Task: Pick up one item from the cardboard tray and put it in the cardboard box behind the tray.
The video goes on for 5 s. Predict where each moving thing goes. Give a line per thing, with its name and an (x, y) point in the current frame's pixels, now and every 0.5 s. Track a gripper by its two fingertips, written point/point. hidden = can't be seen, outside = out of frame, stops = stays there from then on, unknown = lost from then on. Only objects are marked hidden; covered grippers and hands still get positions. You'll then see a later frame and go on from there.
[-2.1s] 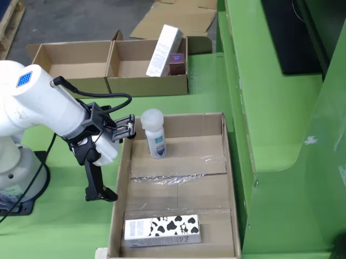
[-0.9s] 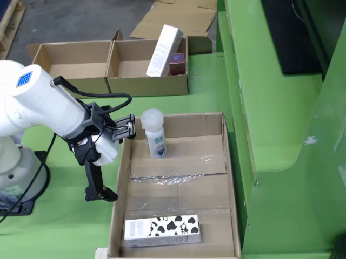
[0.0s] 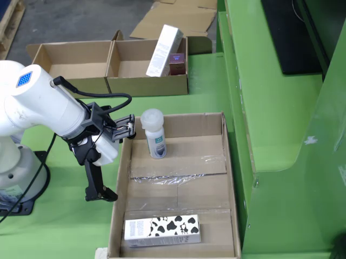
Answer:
robot's right gripper: (121, 148)/(117, 198) (121, 148)/(117, 198) (121, 148)/(117, 198) (125, 149)/(121, 200) (125, 162)/(120, 213) (125, 175)/(120, 225) (152, 180)/(149, 230) (172, 194)/(165, 247) (178, 188)/(169, 246) (169, 169)/(166, 225) (162, 170)/(159, 224)

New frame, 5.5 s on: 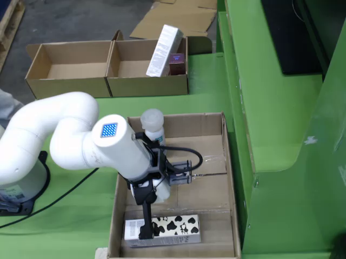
robot's right gripper: (162, 181)/(159, 233) (166, 191)/(160, 243) (166, 195)/(160, 248) (162, 199)/(155, 251) (171, 193)/(165, 246) (162, 200)/(156, 250) (157, 201)/(151, 250) (157, 201)/(151, 251) (158, 207)/(152, 248) (159, 219)/(155, 245) (160, 222)/(157, 242)

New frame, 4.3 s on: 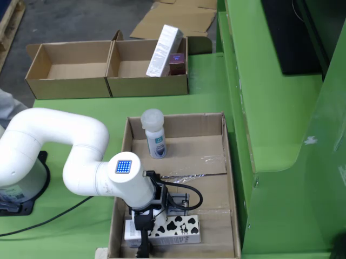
white cow-print carton: (162, 231) (165, 226) (165, 226) (165, 226) (165, 226) (162, 209) (150, 199) (152, 181) (151, 162) (151, 143) (147, 115)
robot's right gripper: (158, 215)/(153, 247) (160, 222)/(157, 242) (160, 222)/(157, 242) (160, 222)/(157, 242) (160, 221)/(157, 241) (160, 210)/(158, 230) (145, 201)/(142, 221) (149, 179)/(147, 201) (144, 184)/(142, 204) (142, 162)/(142, 181) (142, 124)/(147, 140)

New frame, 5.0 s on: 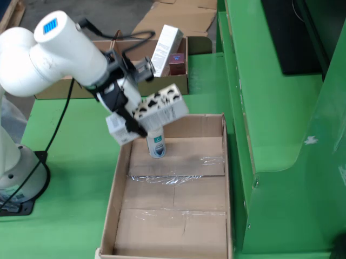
white cow-print carton: (147, 115) (129, 101) (109, 115) (102, 100) (95, 84) (80, 65) (61, 44) (53, 42) (48, 46) (45, 51) (52, 62)
robot's right gripper: (142, 124)/(147, 140) (124, 108)/(132, 121) (104, 122)/(111, 133) (98, 99)/(102, 110) (94, 93)/(99, 101) (81, 78)/(87, 86) (60, 56)/(72, 59) (42, 52)/(56, 50) (40, 60)/(53, 58) (46, 61)/(59, 60) (55, 78)/(68, 76)

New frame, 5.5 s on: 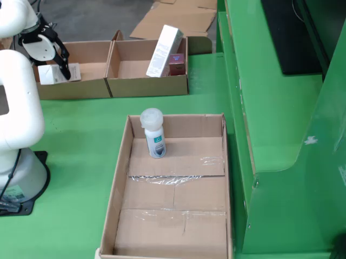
robot's right gripper: (58, 81)/(70, 79) (58, 81)/(71, 80) (58, 81)/(71, 80) (51, 80)/(75, 77) (45, 78)/(77, 74) (45, 78)/(77, 74) (45, 78)/(77, 74) (45, 78)/(77, 74) (45, 78)/(77, 74) (47, 77)/(78, 72) (45, 64)/(76, 57)

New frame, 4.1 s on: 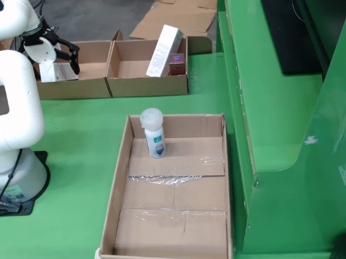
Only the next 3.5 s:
robot's right gripper: (45, 78)/(77, 74) (49, 77)/(79, 71) (43, 59)/(74, 53) (35, 38)/(67, 33) (33, 35)/(66, 30) stops

